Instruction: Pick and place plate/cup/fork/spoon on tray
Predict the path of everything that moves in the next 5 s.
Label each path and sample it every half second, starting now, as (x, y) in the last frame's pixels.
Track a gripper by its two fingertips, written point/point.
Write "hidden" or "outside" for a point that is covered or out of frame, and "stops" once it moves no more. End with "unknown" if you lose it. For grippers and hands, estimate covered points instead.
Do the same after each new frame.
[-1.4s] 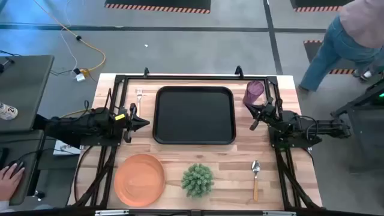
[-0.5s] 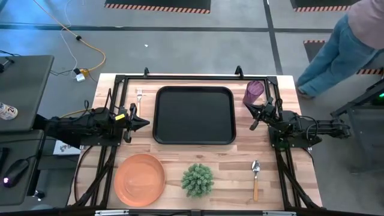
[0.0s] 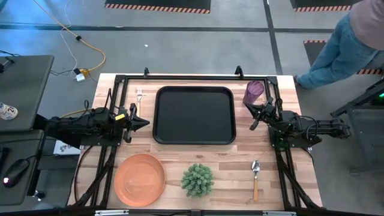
robot's left gripper: (150, 123)/(150, 123) (150, 123)/(150, 123) (150, 123)/(150, 123) (150, 123)/(150, 123) (150, 123)/(150, 123) (150, 123)/(150, 123) (150, 119)/(150, 121) (150, 114)/(150, 120) (142, 108)/(141, 115) (145, 124)/(143, 130) (143, 140)/(142, 146)

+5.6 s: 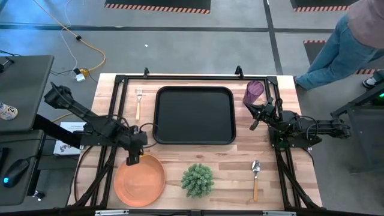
orange plate: (140, 180) (140, 180) (140, 180) (140, 181) (141, 180) (144, 180) (149, 172) (157, 157) (168, 131) (179, 109) (189, 100)
robot's left gripper: (142, 148)/(142, 154) (143, 150)/(144, 156) (144, 151)/(144, 157) (144, 151)/(144, 157) (144, 153)/(144, 155) (144, 154)/(144, 155) (143, 148)/(143, 148) (146, 136)/(146, 136) (150, 117)/(150, 117) (160, 95)/(160, 95) (170, 89)/(170, 89)

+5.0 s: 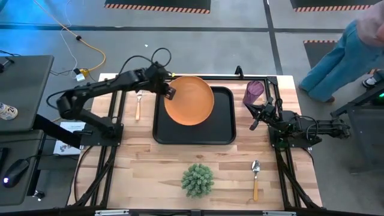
orange plate: (189, 100) (191, 104) (192, 108) (194, 112) stops
robot's left gripper: (170, 89)/(170, 89) (174, 93)/(174, 93) (176, 97)/(176, 97) (178, 99)/(178, 99) (178, 101)/(178, 101) (178, 100)/(179, 101) (178, 99)/(179, 99) (176, 86)/(177, 87) (164, 82)/(165, 84) (159, 91)/(160, 92) (161, 92)/(162, 93)
robot's right gripper: (245, 104)/(245, 104) (245, 104)/(245, 104) (245, 104)/(245, 104) (245, 104)/(245, 104) (245, 104)/(245, 104) (245, 104)/(245, 104) (245, 104)/(245, 104) (245, 104)/(245, 104) (245, 104)/(245, 104) (244, 106)/(244, 105) (244, 112)/(244, 112)

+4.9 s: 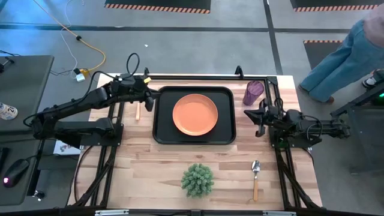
robot's right gripper: (244, 112)/(244, 112) (248, 112)/(247, 112) (261, 111)/(259, 106) (244, 124)/(244, 122) (240, 142)/(244, 142) (244, 156)/(250, 155) (250, 169)/(256, 168) (253, 174)/(259, 173) (256, 176)/(262, 176) (252, 176)/(258, 175) (252, 176)/(258, 175)

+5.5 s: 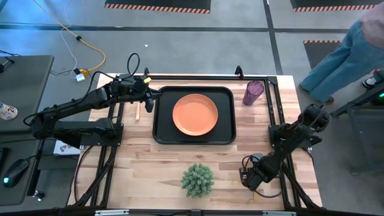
spoon with wooden handle: (256, 181) (256, 181) (256, 181) (256, 181) (256, 181) (256, 178) (252, 172) (244, 162) (240, 148) (236, 129) (233, 111)
robot's right gripper: (254, 177)/(260, 177) (253, 175)/(259, 175) (253, 176)/(259, 176) (254, 177)/(257, 177) (254, 176)/(255, 176) (256, 174)/(256, 174) (251, 170)/(251, 170) (243, 156)/(243, 156) (238, 146)/(238, 146) (233, 120)/(233, 120) (233, 104)/(233, 104)

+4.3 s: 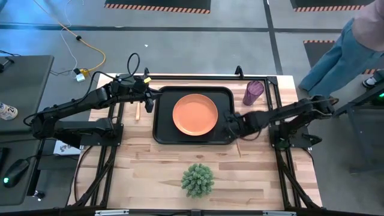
spoon with wooden handle: (237, 137) (234, 118) (232, 108) (230, 110) (229, 114) (228, 116) stops
robot's right gripper: (234, 132)/(234, 132) (233, 106)/(233, 106) (229, 107)/(229, 107) (227, 105)/(227, 105) (228, 113)/(228, 113) (229, 115)/(229, 115) (227, 114)/(227, 114) (225, 114)/(226, 114) (224, 112)/(226, 111) (228, 114)/(230, 113) (228, 114)/(230, 112)

